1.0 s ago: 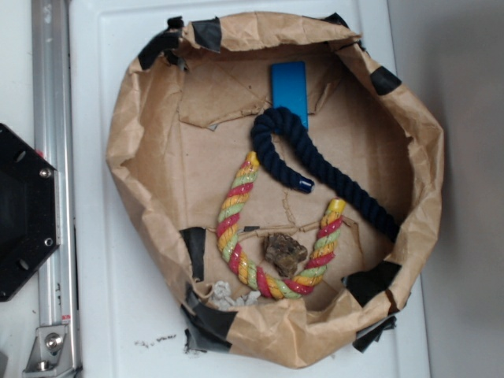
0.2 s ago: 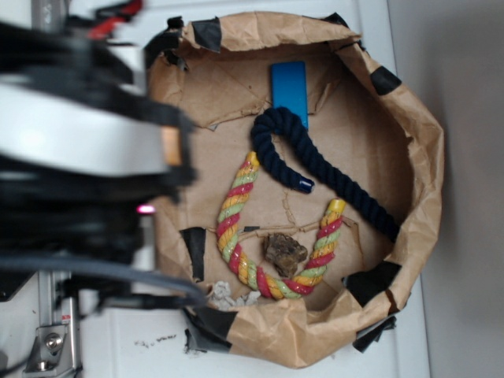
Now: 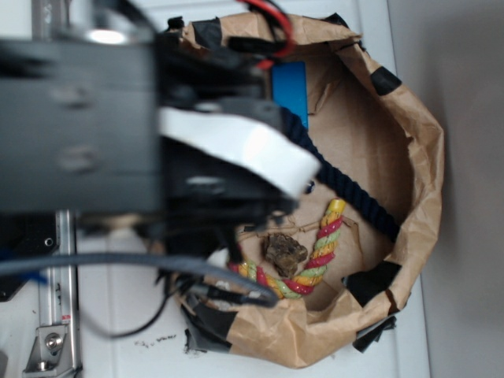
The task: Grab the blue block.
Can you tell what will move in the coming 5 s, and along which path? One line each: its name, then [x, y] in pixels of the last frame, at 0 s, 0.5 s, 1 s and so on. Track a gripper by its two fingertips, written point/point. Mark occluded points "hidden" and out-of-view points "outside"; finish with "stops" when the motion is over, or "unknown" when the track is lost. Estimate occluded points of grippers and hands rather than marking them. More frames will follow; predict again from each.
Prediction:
blue block: [290, 97] hidden hidden hidden [290, 97] [289, 101] [284, 123] [279, 144] [276, 152] stops
navy blue rope: [317, 166] [317, 166] [317, 166] [316, 166] [313, 166] [313, 168] [310, 175] [307, 182] [305, 187] stops
red, yellow and green rope: [273, 243] [273, 243] [273, 243] [273, 243] [273, 243] [273, 244] [270, 250] [267, 255] stops
black robot gripper: [224, 197]/[232, 118] [252, 175]/[270, 100] [252, 164]/[274, 87] [239, 146]/[282, 82] [232, 106]/[291, 59] [231, 108]/[289, 58] [234, 127]/[290, 75] [237, 146]/[291, 91] [244, 154]/[295, 98] [243, 154]/[285, 92] [254, 154]/[283, 79]

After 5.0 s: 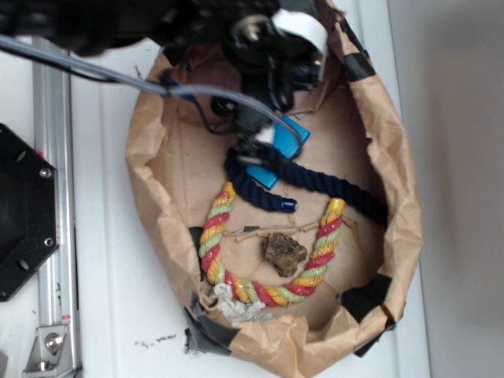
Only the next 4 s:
blue block: [278, 152] [278, 152] [278, 152] [278, 152] [278, 152] [278, 152] [278, 152] [268, 159] [243, 169]
navy blue rope: [302, 184] [302, 184] [302, 184] [302, 184] [302, 183] [302, 183] [302, 183] [294, 185] [267, 193]
black robot gripper: [254, 154]/[283, 79] [265, 165]/[285, 89] [280, 169]/[280, 91] [290, 171]/[273, 99] [301, 173]/[266, 107] [306, 173]/[265, 113] [308, 167]/[272, 122] [294, 168]/[261, 133] [266, 180]/[235, 146]

